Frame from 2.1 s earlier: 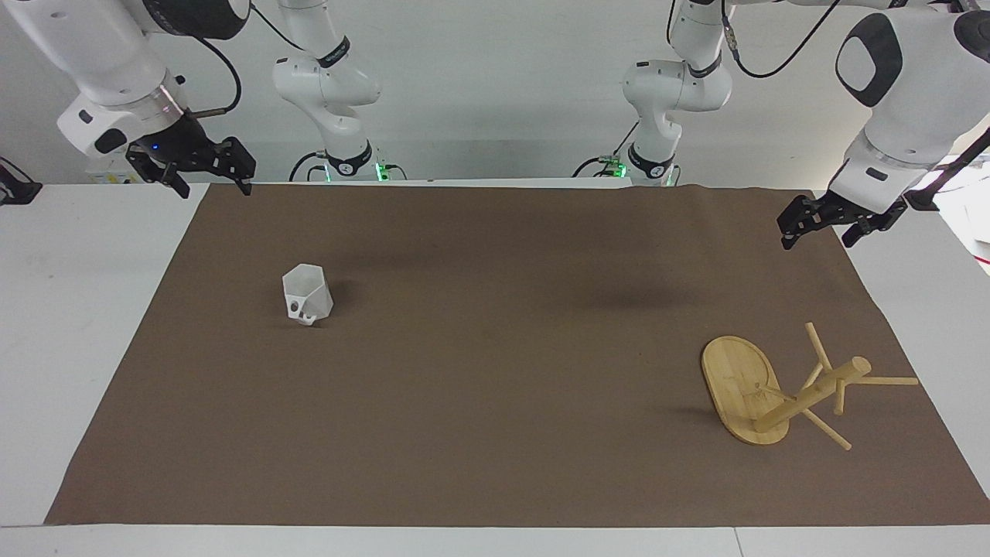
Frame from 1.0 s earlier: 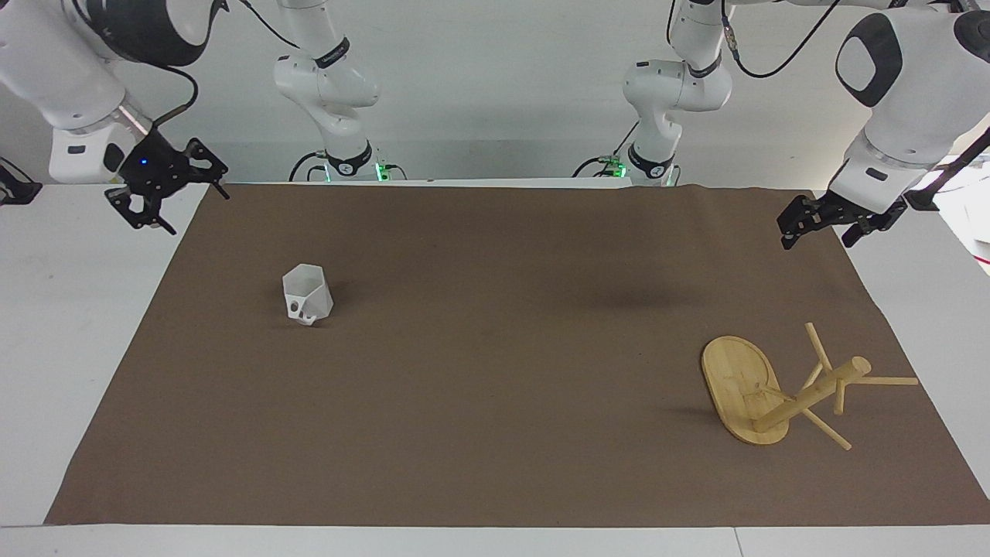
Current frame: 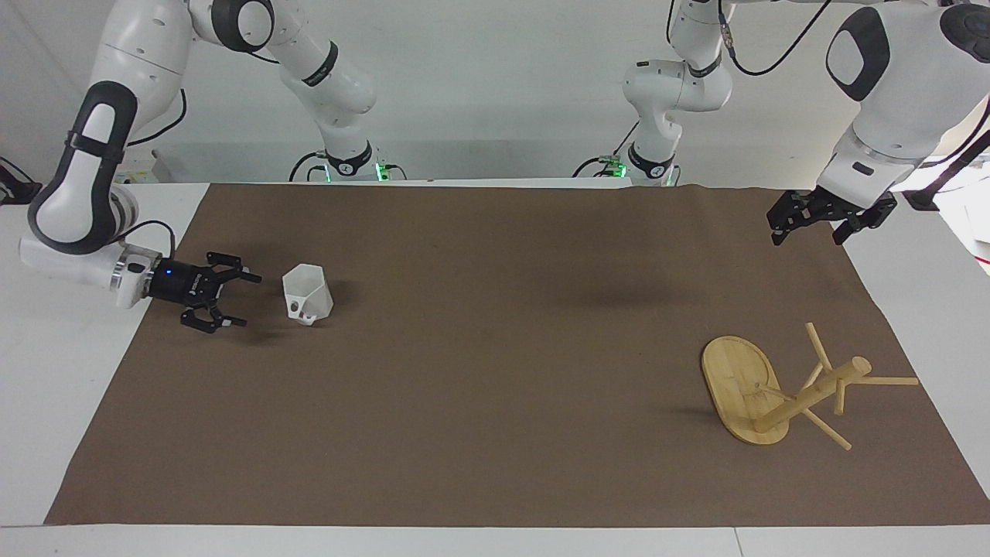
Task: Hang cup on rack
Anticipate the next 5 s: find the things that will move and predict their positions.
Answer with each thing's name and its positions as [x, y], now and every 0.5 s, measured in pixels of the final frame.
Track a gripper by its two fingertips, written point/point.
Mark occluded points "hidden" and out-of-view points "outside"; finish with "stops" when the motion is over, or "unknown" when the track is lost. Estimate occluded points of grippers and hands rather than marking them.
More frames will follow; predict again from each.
white faceted cup: [306, 294] [306, 294] [306, 294] [308, 293] [311, 291] [322, 291] [378, 287] [454, 277] [478, 276] stops
robot's left gripper: [780, 240]/[837, 239] [776, 237]/[831, 236] [771, 238]/[819, 236] [766, 239]/[813, 237] [754, 238]/[801, 234] [729, 238]/[779, 234] [622, 231]/[673, 227] [530, 253]/[577, 241] [480, 255]/[526, 244] [481, 268]/[523, 256] [494, 269]/[501, 268]
robot's right gripper: [249, 323]/[262, 283] [281, 316]/[292, 278] [291, 315]/[301, 277] [304, 316]/[313, 278] [319, 312]/[325, 275] [334, 310]/[338, 279] [393, 309]/[394, 275] [465, 297]/[466, 262] [489, 299]/[491, 264] stops

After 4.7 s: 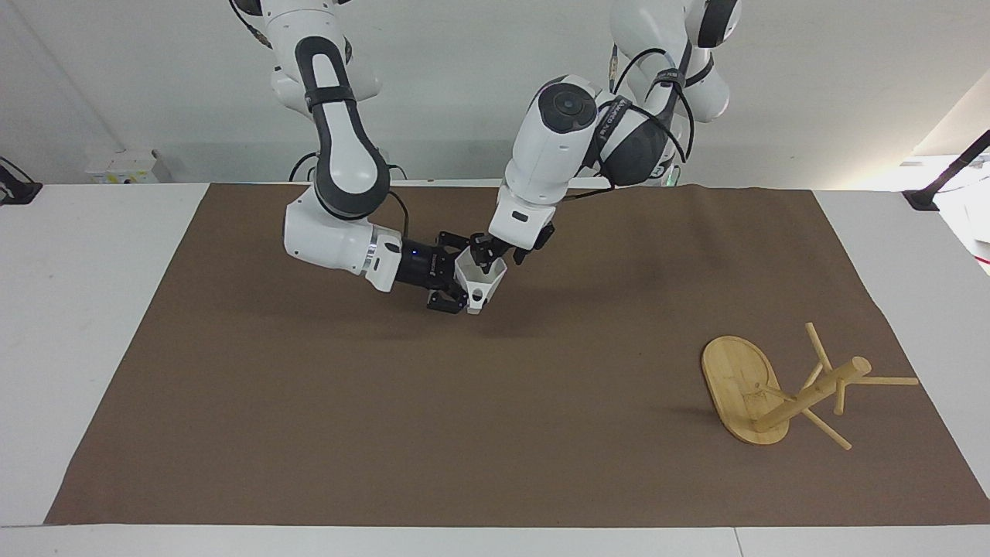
white faceted cup: [481, 277] [487, 278] [501, 284] [593, 338] [641, 354] [687, 370] [712, 386] [736, 393] [755, 401] stops
robot's left gripper: [485, 271]/[516, 262] [497, 268]/[499, 268] [515, 269]/[517, 268] [608, 323]/[610, 322] [637, 336]/[638, 336] [690, 357]/[691, 357] [709, 371]/[709, 370] [729, 380]/[729, 379] [748, 382]/[747, 380] [748, 380]/[740, 361] [717, 348]/[723, 324]
robot's right gripper: [487, 300]/[490, 266] [489, 300]/[491, 265] [458, 304]/[462, 262] [312, 290]/[318, 248] [222, 262]/[251, 217] [201, 197]/[258, 173] [196, 183]/[255, 175] stops

